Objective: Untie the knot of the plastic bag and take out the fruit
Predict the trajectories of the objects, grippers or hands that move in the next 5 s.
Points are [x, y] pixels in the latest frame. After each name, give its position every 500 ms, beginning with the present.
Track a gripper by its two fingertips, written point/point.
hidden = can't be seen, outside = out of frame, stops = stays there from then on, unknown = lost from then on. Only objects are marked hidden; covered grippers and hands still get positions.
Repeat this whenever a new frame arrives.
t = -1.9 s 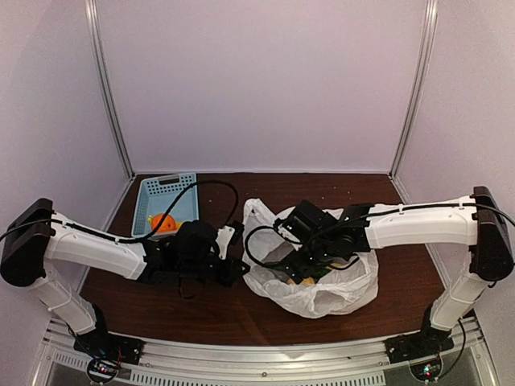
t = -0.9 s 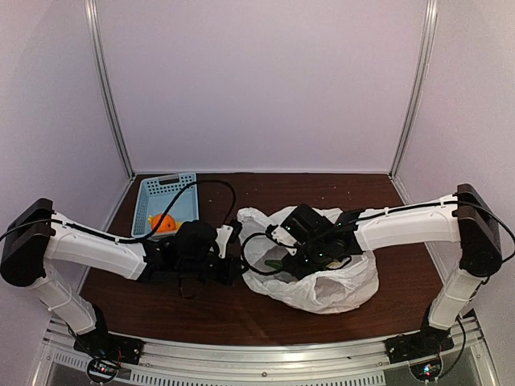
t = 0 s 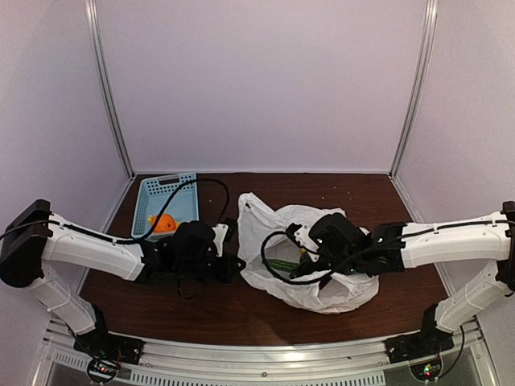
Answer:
white plastic bag: [308, 257] [308, 262] [310, 259] [312, 263] [315, 263] [323, 268] [322, 267] [321, 265] [319, 262] stops
peach: hidden [304, 281] [304, 281] [304, 282] [304, 281] hidden [320, 284] hidden [306, 277] [307, 269] [305, 268]
yellow mango: [310, 250] [311, 249] [312, 249] hidden hidden hidden hidden [320, 255] hidden hidden hidden
small green cucumber: [286, 266] [289, 268] [287, 268] [285, 267] hidden [295, 276] [296, 275] [295, 270] [296, 255] [299, 249] hidden
robot's left gripper: [244, 264]/[244, 264] [243, 270]/[243, 270] [239, 265]/[261, 273] [252, 279]/[275, 284] [257, 287]/[273, 289] [265, 290]/[270, 291] [266, 290]/[266, 290] [259, 277]/[259, 277] [264, 240]/[264, 240] [253, 239]/[272, 241] [246, 267]/[266, 263]
robot's right gripper: [291, 276]/[311, 259] [300, 282]/[328, 264] [293, 268]/[320, 250] [284, 275]/[307, 258] [279, 277]/[302, 260] [296, 283]/[307, 274] [297, 255]/[305, 249] [301, 291]/[318, 278] [291, 305]/[312, 291] [285, 278]/[316, 265] [282, 281]/[313, 269]

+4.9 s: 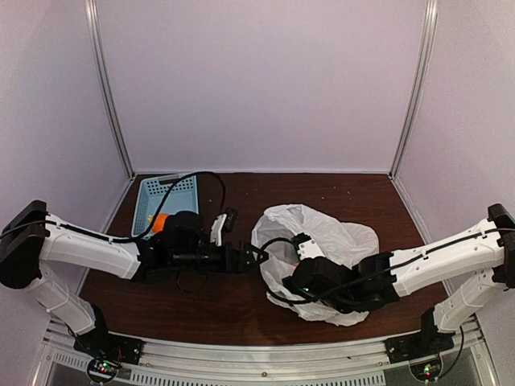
peach: [305, 268] [305, 268] hidden hidden [302, 281] [306, 281] hidden [308, 271] [302, 261] [292, 242] [272, 216]
green bell pepper: hidden hidden hidden hidden [327, 270] hidden hidden [336, 270] [334, 265] stops
yellow mango: hidden hidden hidden hidden hidden hidden hidden hidden [348, 254] [345, 253] [338, 252]
small green cucumber: hidden hidden [301, 249] hidden hidden hidden [286, 271] [287, 269] [288, 266] [293, 262] [295, 260]
robot's left gripper: [248, 258]/[268, 256] [254, 281]/[273, 276] [273, 289]/[273, 289] [278, 299]/[278, 299] [269, 308]/[269, 308] [267, 309]/[267, 309] [266, 308]/[266, 308] [267, 308]/[267, 308] [266, 305]/[266, 305] [261, 269]/[275, 275] [229, 232]/[247, 245]
robot's right gripper: [283, 282]/[314, 270] [281, 279]/[313, 267] [288, 261]/[320, 253] [294, 244]/[326, 240] [290, 259]/[319, 251] [283, 276]/[311, 269] [288, 275]/[306, 271] [290, 258]/[308, 253] [281, 253]/[299, 249] [271, 217]/[286, 215] [252, 184]/[266, 185]

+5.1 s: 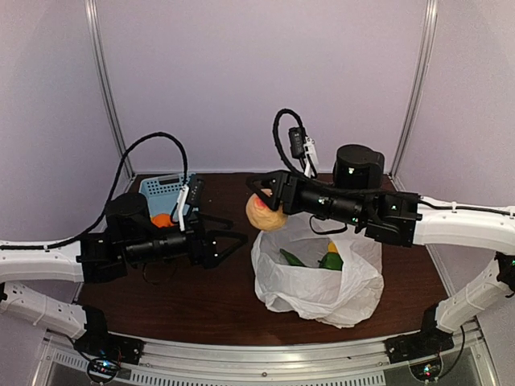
peach: [266, 210] [261, 212] [252, 209] [232, 202] [168, 195] [172, 201] [179, 198] [169, 194] [162, 195] stops
yellow mango: [336, 252] [336, 252] [336, 252] [336, 252] [336, 252] [336, 252] [336, 252] hidden hidden [349, 259] hidden
robot's left gripper: [233, 224]/[247, 237] [259, 208]/[267, 220] [263, 208]/[268, 215] [229, 200]/[238, 201] [157, 196]/[173, 191] [160, 202]/[182, 196] [151, 184]/[174, 177] [195, 214]/[215, 211] [239, 255]/[260, 250] [264, 265]/[284, 257] [272, 259]/[290, 249]
robot's right gripper: [248, 181]/[262, 182] [241, 183]/[255, 183] [238, 182]/[257, 182] [267, 164]/[295, 164] [284, 177]/[314, 175] [287, 180]/[317, 178] [290, 185]/[320, 182] [286, 238]/[308, 227] [301, 254]/[320, 245] [318, 268]/[336, 259] [308, 282]/[325, 273]

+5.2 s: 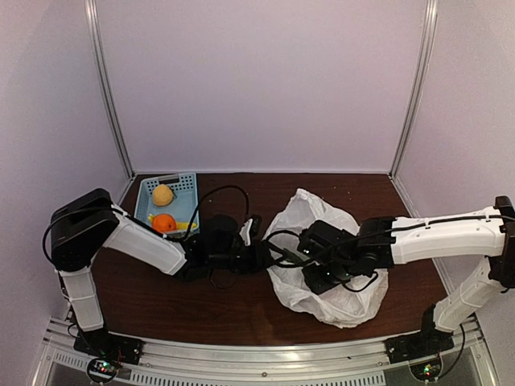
green bell pepper: hidden hidden [338, 268] [339, 267] [334, 262] [319, 256] [305, 263] [307, 262] [306, 263] [304, 263] [303, 252]
yellow mango: hidden hidden [353, 257] hidden [351, 258] [348, 256] [343, 255] [346, 258] hidden hidden [341, 255]
robot's left gripper: [279, 260]/[287, 256] [287, 269]/[287, 269] [283, 274]/[283, 274] [281, 275]/[281, 275] [280, 277]/[280, 277] [283, 271]/[285, 271] [280, 259]/[283, 260] [279, 263]/[279, 263] [279, 264]/[279, 264] [279, 265]/[279, 265] [267, 264]/[287, 268]
robot's right gripper: [306, 282]/[323, 274] [313, 258]/[334, 250] [322, 257]/[343, 249] [326, 258]/[341, 253] [326, 251]/[338, 247] [306, 230]/[316, 227] [295, 235]/[311, 230] [296, 257]/[326, 247] [290, 263]/[320, 253] [289, 261]/[315, 252] [292, 246]/[319, 238]

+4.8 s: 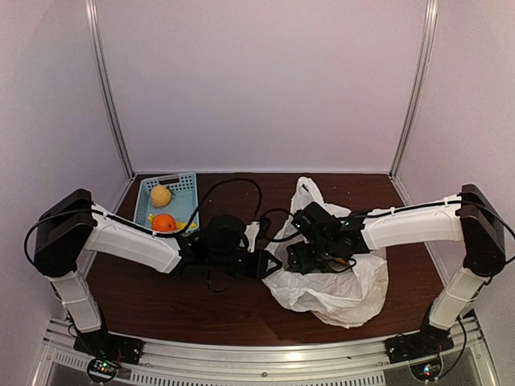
green bell pepper: [305, 262] [300, 235] [259, 212] [199, 212] [175, 217] [178, 217] [179, 216] [178, 211] [177, 204] [177, 200] [173, 201]
robot's left gripper: [276, 264]/[281, 265] [251, 246]/[277, 251] [181, 201]/[207, 201] [130, 193]/[156, 192] [126, 196]/[153, 197] [123, 194]/[151, 195] [124, 195]/[152, 196] [128, 197]/[154, 198] [144, 215]/[165, 213] [183, 225]/[203, 227] [245, 238]/[266, 242]
robot's right gripper: [291, 258]/[317, 250] [291, 231]/[318, 222] [252, 208]/[280, 197] [182, 212]/[209, 198] [164, 224]/[187, 210] [171, 213]/[193, 202] [170, 217]/[196, 203] [171, 186]/[201, 174] [225, 178]/[259, 167] [288, 200]/[312, 193] [298, 241]/[320, 232]

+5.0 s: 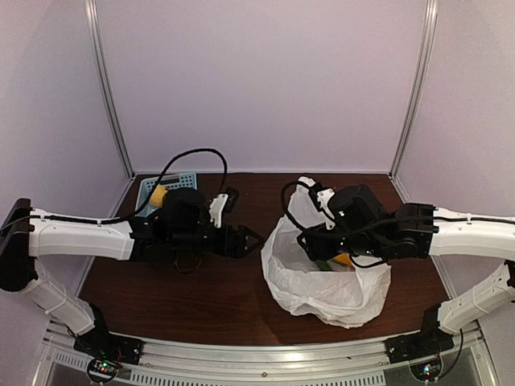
yellow mango: [341, 253] [341, 253] [345, 255] [350, 258] [354, 254] hidden hidden [331, 249] [311, 234] [295, 199] [274, 187]
robot's left gripper: [242, 237]/[263, 241] [264, 253]/[279, 256] [274, 259]/[274, 259] [267, 267]/[267, 267] [267, 267]/[267, 267] [267, 266]/[267, 266] [266, 267]/[266, 267] [272, 257]/[272, 257] [258, 251]/[273, 253] [250, 206]/[265, 215] [275, 205]/[280, 220]
robot's right gripper: [298, 240]/[320, 232] [300, 244]/[323, 235] [308, 252]/[331, 241] [328, 254]/[350, 243] [331, 251]/[356, 239] [331, 249]/[346, 241] [326, 236]/[340, 230] [300, 244]/[314, 235] [288, 223]/[304, 216] [278, 166]/[294, 167] [248, 160]/[262, 160]

